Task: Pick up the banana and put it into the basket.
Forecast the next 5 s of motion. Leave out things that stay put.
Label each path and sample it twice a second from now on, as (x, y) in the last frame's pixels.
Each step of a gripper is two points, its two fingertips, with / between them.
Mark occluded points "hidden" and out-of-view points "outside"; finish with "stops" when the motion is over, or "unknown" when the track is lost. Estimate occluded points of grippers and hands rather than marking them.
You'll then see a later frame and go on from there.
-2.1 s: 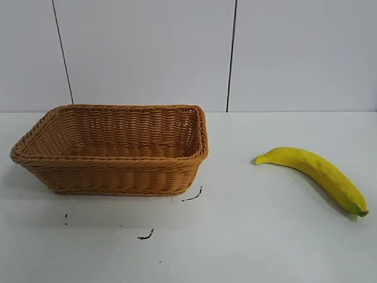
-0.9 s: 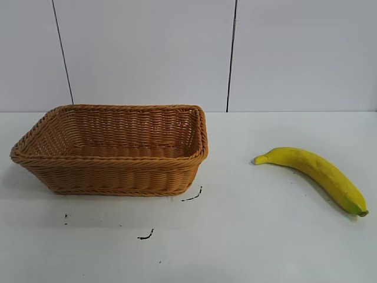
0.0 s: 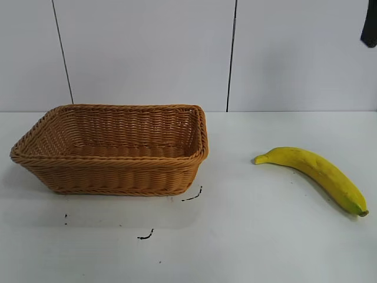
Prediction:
yellow banana: (319, 173) (319, 173) (319, 173) (319, 173) (319, 173) (318, 173) (317, 173) (321, 127) (314, 67) (252, 46) (178, 71)
black robot gripper: (370, 47)/(376, 39) (337, 114)/(374, 105) (325, 134)/(359, 125) (313, 137)/(346, 126) (302, 175)/(335, 165) (304, 176)/(332, 166) (306, 177)/(330, 167) (311, 133)/(335, 122) (305, 73)/(329, 63) (242, 53)/(263, 41) (169, 81)/(189, 68)

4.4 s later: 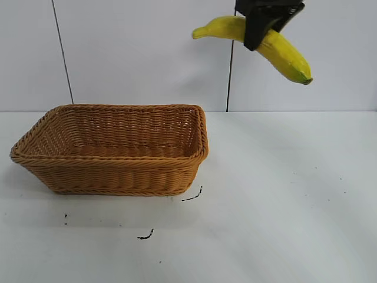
yellow banana: (261, 43) (187, 68) (118, 93) (112, 126) (104, 145) stops
black robot gripper: (250, 50)/(272, 38) (177, 77)/(198, 65) (110, 105)/(129, 93) (105, 140)/(124, 127) (101, 130)/(125, 117) (133, 86)/(175, 71) (218, 78)/(261, 71) (283, 74)/(327, 70) (309, 74)/(356, 72) (329, 73)/(376, 71) outside

